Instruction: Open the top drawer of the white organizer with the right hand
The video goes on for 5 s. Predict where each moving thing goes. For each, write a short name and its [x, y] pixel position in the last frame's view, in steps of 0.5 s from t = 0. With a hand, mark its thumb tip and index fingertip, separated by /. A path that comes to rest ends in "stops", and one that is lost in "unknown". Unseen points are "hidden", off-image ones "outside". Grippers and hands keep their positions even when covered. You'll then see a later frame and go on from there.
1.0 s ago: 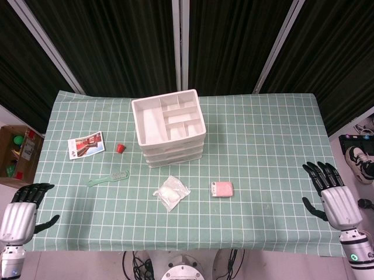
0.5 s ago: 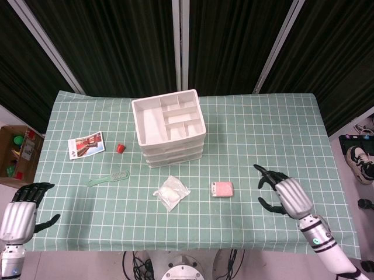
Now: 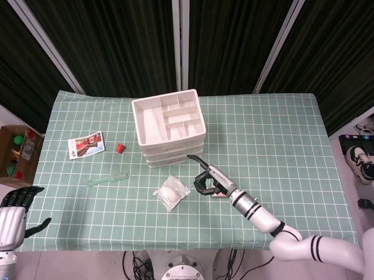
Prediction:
clear plastic top drawer: [170, 127] [170, 127] [168, 127] [168, 132] [169, 139] [169, 139] [170, 142] [171, 151] [173, 163] stops
small black and white cube: hidden hidden hidden hidden [156, 152] [156, 152] [157, 156] [159, 167] [161, 179] [162, 181] [163, 182]
small red cup: hidden hidden hidden hidden [146, 153] [146, 153] [147, 158] [149, 171] [152, 183] [154, 185] [154, 186]
round yellow object: hidden hidden hidden hidden hidden hidden hidden [176, 149] [177, 158] stops
black car key: hidden hidden hidden hidden hidden hidden hidden [193, 149] [194, 158] stops
right robot hand: [195, 183]/[188, 156] [176, 175]/[167, 150] [171, 173]/[161, 152] [174, 178]/[163, 159] [183, 187]/[169, 166] [190, 183]/[176, 156] [193, 175]/[180, 153] [196, 183]/[182, 169] [199, 193]/[185, 179] [202, 195]/[185, 175] [198, 193]/[178, 169]

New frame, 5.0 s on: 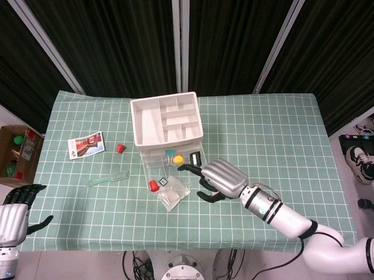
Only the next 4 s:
small black and white cube: [163, 182] [163, 182] [163, 182] [163, 182] [163, 182] [160, 181] [165, 176] [218, 191] [213, 213]
left robot hand: [53, 216]/[46, 186] [48, 221]/[40, 191] [46, 221]/[37, 191] [46, 220]/[37, 191] [46, 220]/[36, 190] [45, 219]/[36, 190] [46, 217]/[37, 187] [51, 215]/[43, 185] [53, 216]/[44, 187]
right robot hand: [198, 193]/[178, 169] [174, 183]/[162, 167] [164, 180]/[152, 166] [168, 184]/[153, 170] [167, 185]/[153, 172] [163, 184]/[154, 175] [168, 178]/[159, 170] [220, 194]/[212, 184] [216, 216]/[207, 209]

